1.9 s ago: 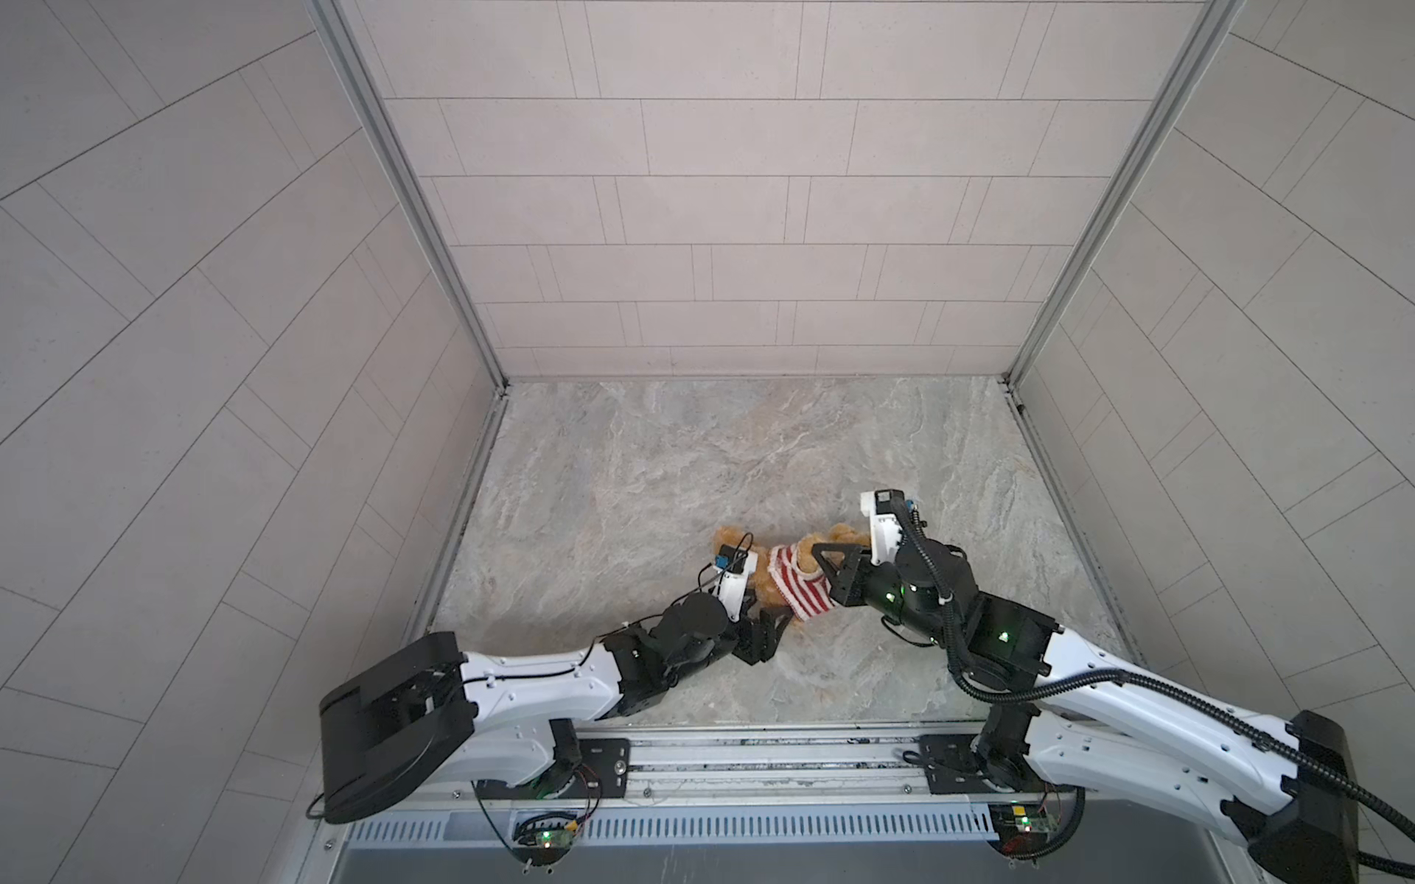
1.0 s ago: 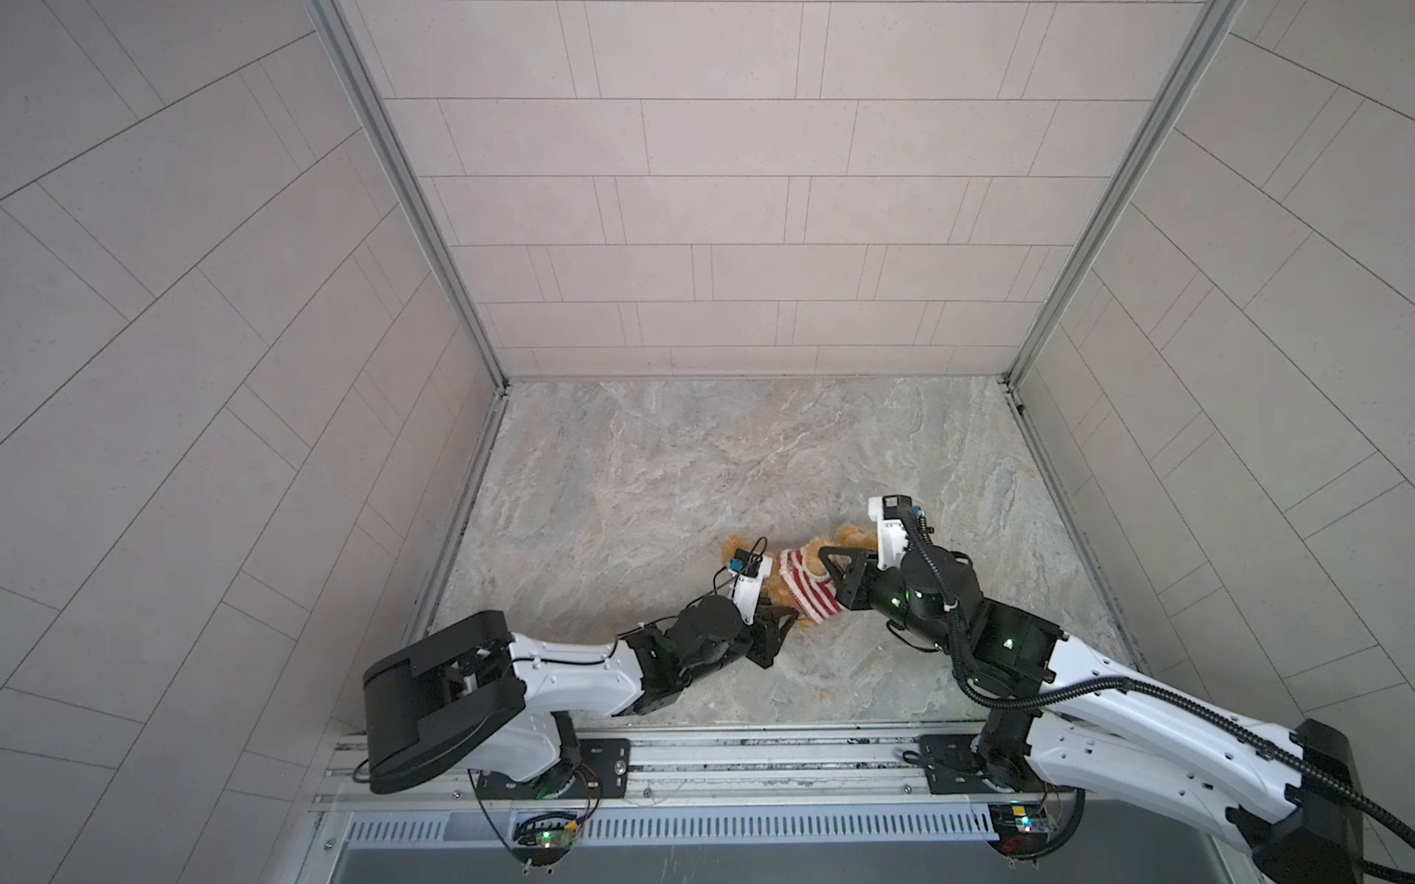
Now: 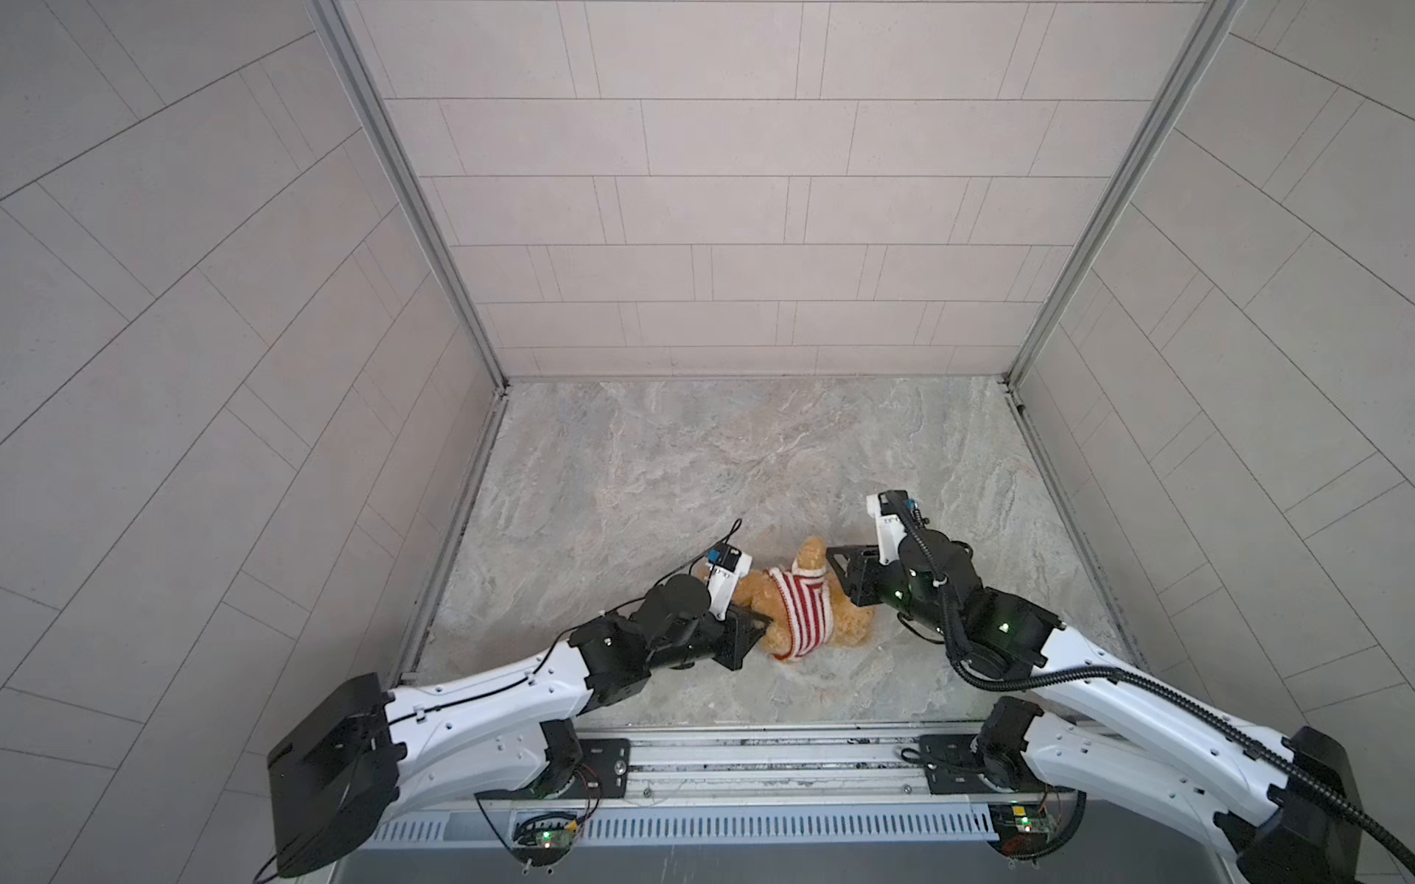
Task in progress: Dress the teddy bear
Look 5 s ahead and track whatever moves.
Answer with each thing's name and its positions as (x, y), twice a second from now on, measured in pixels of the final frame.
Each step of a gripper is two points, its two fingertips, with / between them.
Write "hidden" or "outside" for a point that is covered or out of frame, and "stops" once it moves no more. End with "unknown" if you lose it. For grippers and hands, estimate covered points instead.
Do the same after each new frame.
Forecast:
brown teddy bear: (798, 601) (789, 595) (785, 592) (783, 591) (787, 585) (794, 576) (800, 568) stops
red and white striped sweater: (800, 610) (788, 602) (782, 599) (779, 597) (781, 592) (786, 584) (792, 577) (795, 575) stops
left gripper: (765, 614)/(772, 621) (755, 608)/(761, 616) (752, 606)/(756, 614) (752, 607)/(756, 614) (758, 601)/(762, 607) (769, 589)/(772, 595) (781, 577)/(783, 583) (772, 579)/(774, 584) (763, 580)/(766, 585) (751, 580)/(753, 585) (763, 576)/(765, 583)
right gripper: (831, 548)/(827, 557) (839, 580)/(828, 588) (829, 587)/(818, 596) (832, 581)/(823, 590) (837, 576)/(828, 585) (843, 571)/(834, 580) (849, 566)/(840, 575) (852, 564)/(844, 573) stops

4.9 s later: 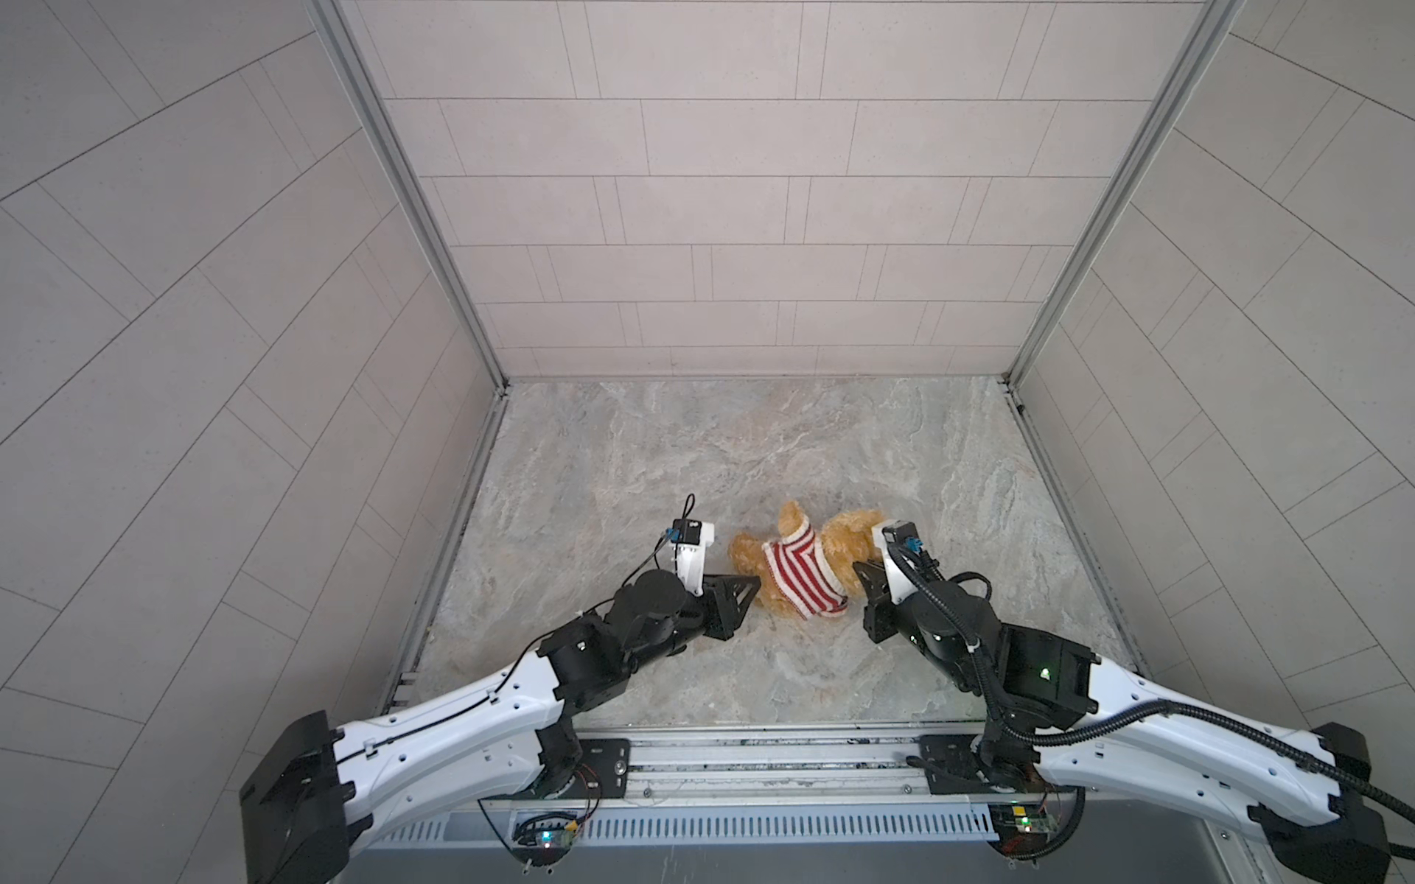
left gripper: (758, 577)/(761, 583) (780, 572)/(782, 580) (775, 579)/(777, 585) (764, 583)/(766, 588) (776, 589)/(778, 594) (797, 606)/(802, 613) (810, 608)/(816, 616) (812, 598)/(819, 604) (806, 591)/(811, 598) (795, 587)/(799, 593) (770, 594)/(773, 599)

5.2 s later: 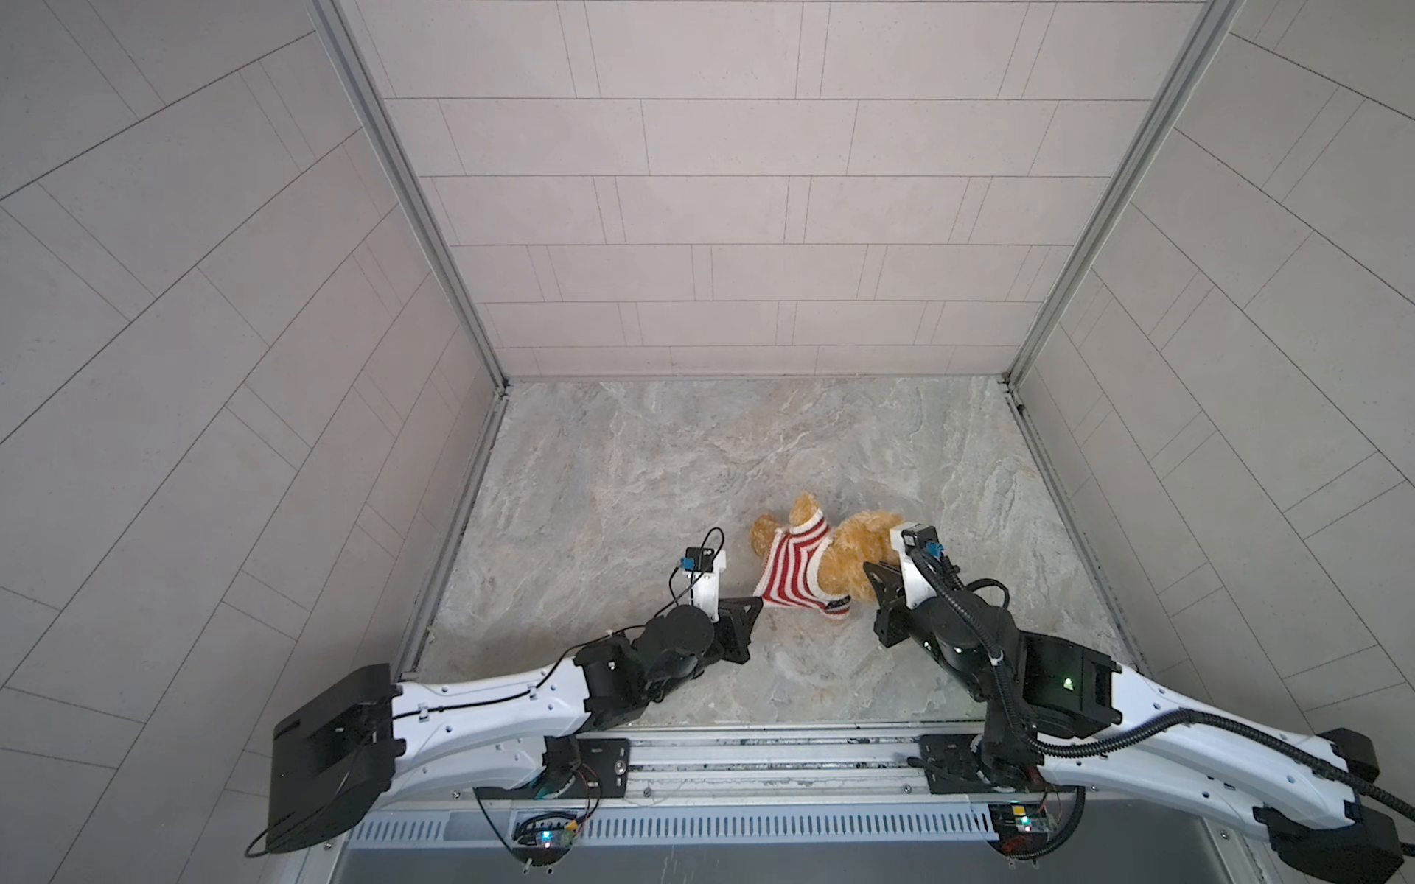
brown teddy bear: (829, 555) (818, 560) (811, 567) (803, 574) (805, 572) (806, 570) (816, 558) (827, 547) (833, 549) (837, 556) (834, 573)

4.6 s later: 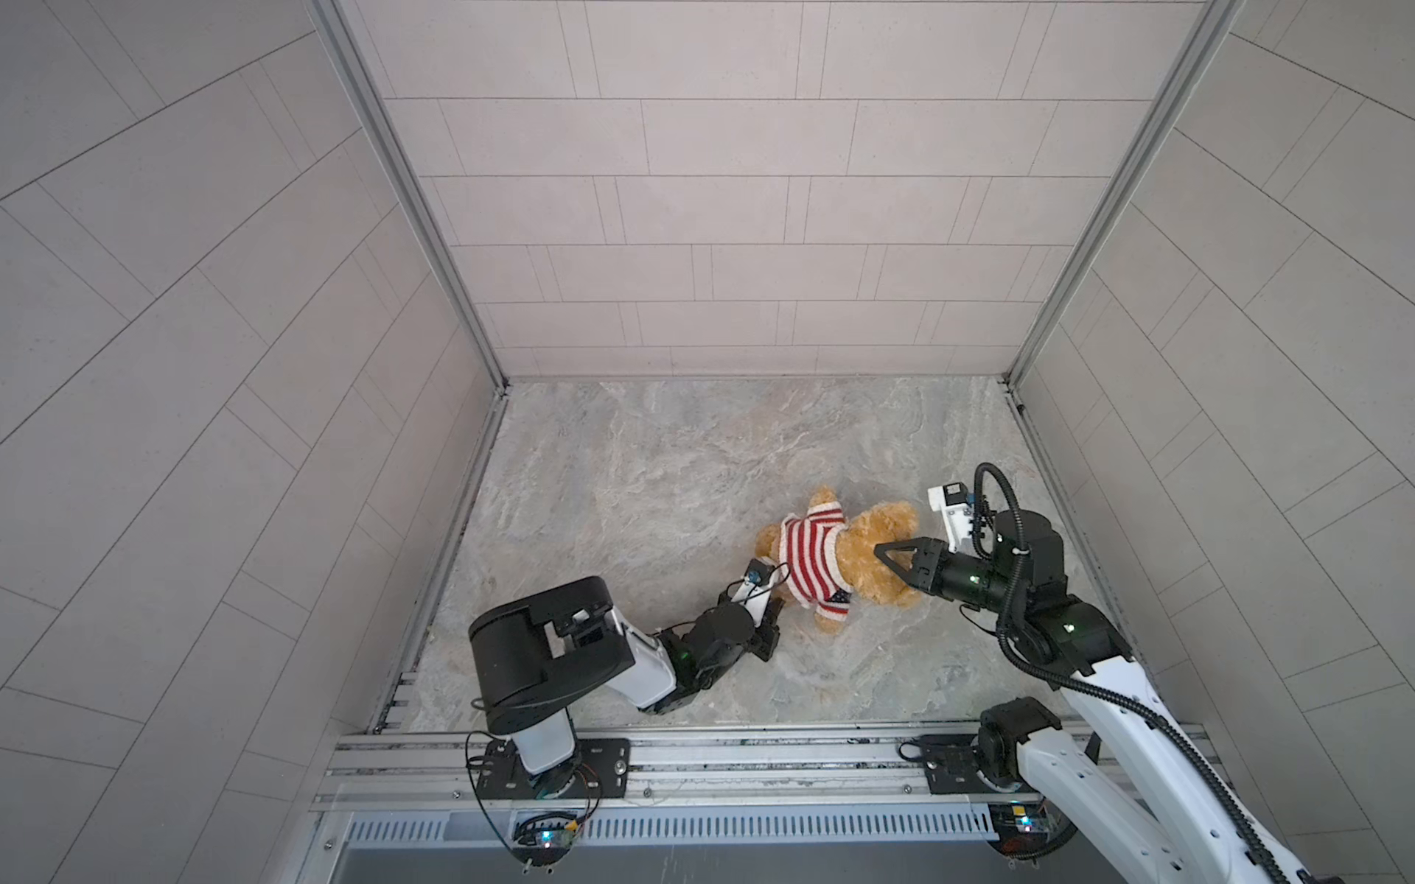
brown teddy bear: (838, 557) (833, 577) (828, 596) (822, 611) (811, 605) (813, 602) (821, 599) stops
red and white striped sweater: (814, 561) (818, 575) (823, 588) (825, 598) (816, 592) (818, 590) stops
left gripper: (774, 581)/(783, 599) (770, 598)/(779, 612) (766, 614)/(775, 626) (761, 627)/(769, 636) (754, 623)/(761, 632) (762, 619)/(769, 628) (797, 601)/(804, 610) (804, 600)/(811, 609) (811, 599)/(818, 608) (803, 595)/(808, 604) (794, 592)/(799, 601)
right gripper: (878, 544)/(873, 552) (879, 556)/(873, 564) (881, 569)/(873, 576) (880, 585)/(871, 592) (872, 608)/(863, 617) (878, 601)/(868, 610) stops

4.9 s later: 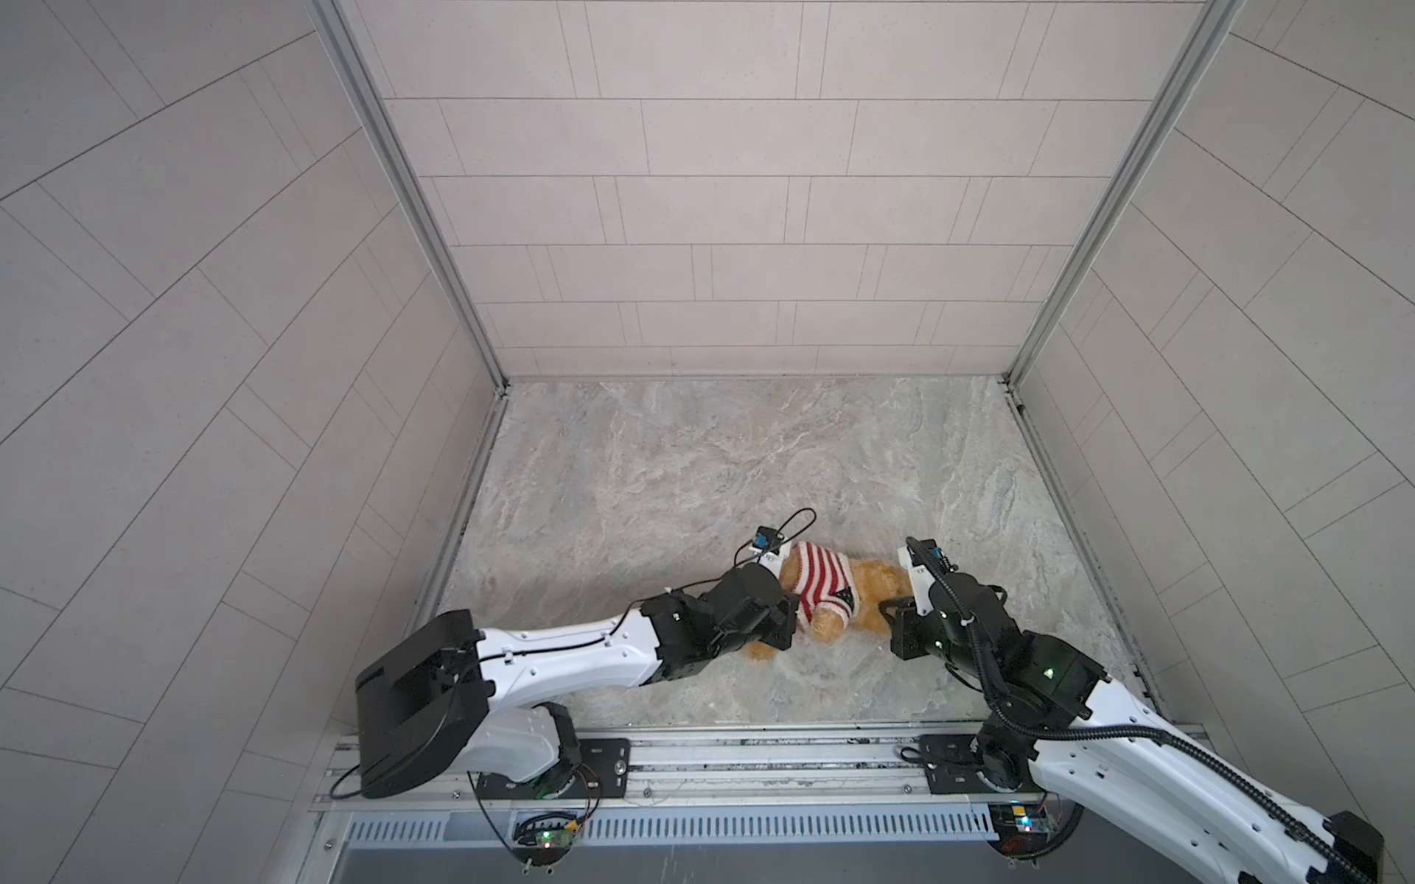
brown teddy bear: (829, 594) (827, 591) (824, 588) (823, 586) (823, 586) (815, 589) (795, 597) (785, 605) (778, 616) stops
red and white striped sweater: (823, 581) (817, 580) (812, 578) (809, 577) (808, 577) (802, 580) (790, 588) (779, 596) (774, 606) (769, 617) (778, 609)
left gripper: (796, 592)/(800, 601) (788, 593)/(793, 601) (781, 594)/(785, 601) (786, 609)/(795, 614) (810, 625)/(822, 633) (813, 613)/(820, 623) (784, 598)/(791, 607) (772, 598)/(780, 609) (766, 605)/(776, 619) (761, 612)/(772, 630) (753, 599)/(767, 613)
right gripper: (887, 597)/(878, 606) (883, 592)/(874, 600) (880, 586)/(871, 594) (877, 583)/(868, 590) (876, 583)/(867, 590) (872, 583)/(863, 590) (864, 583)/(853, 590) (858, 588)/(843, 601) (852, 595)/(832, 617) (847, 601)/(820, 632) (847, 602)/(838, 613)

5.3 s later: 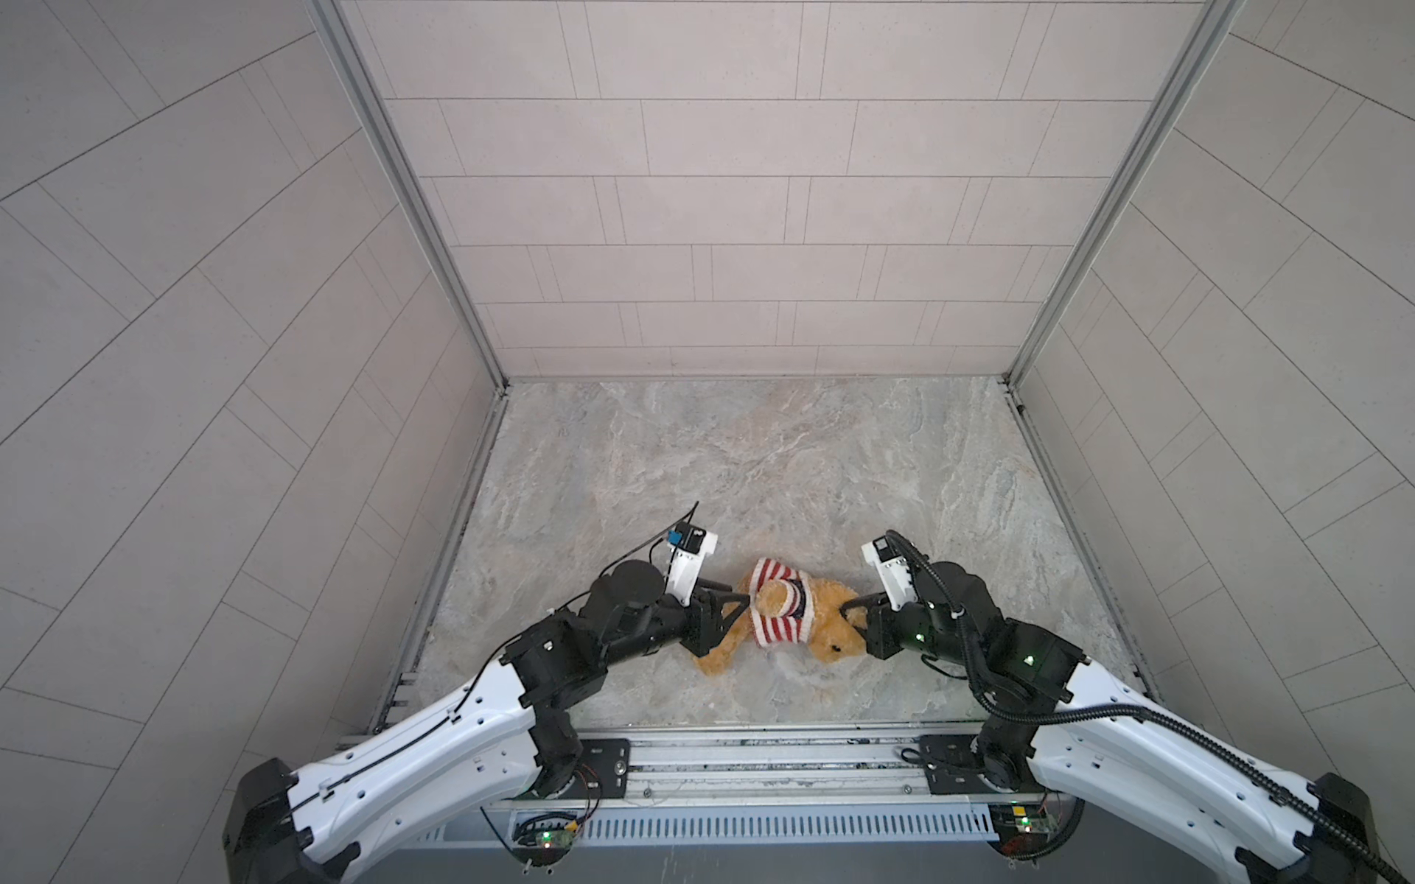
brown teddy bear: (783, 617) (781, 612) (784, 610) (787, 609) (789, 604) (789, 591) (793, 580) (798, 571) stops
red and white striped sweater: (781, 603) (774, 599) (773, 597) (772, 596) (774, 592) (776, 581) (781, 573) (787, 565) stops
left gripper: (734, 590)/(750, 601) (750, 606)/(756, 612) (744, 600)/(750, 607) (739, 595)/(744, 602) (735, 592)/(739, 599) (725, 608)/(733, 615) (726, 597)/(733, 607) (729, 577)/(735, 591) (732, 561)/(737, 578) (732, 558)/(739, 570) (742, 564)/(751, 574)
right gripper: (847, 599)/(840, 610) (840, 592)/(834, 603) (843, 591)/(836, 602) (845, 591)/(839, 602) (847, 583)/(840, 594) (843, 570)/(837, 581) (846, 575)/(839, 586) (852, 585)/(843, 594) stops

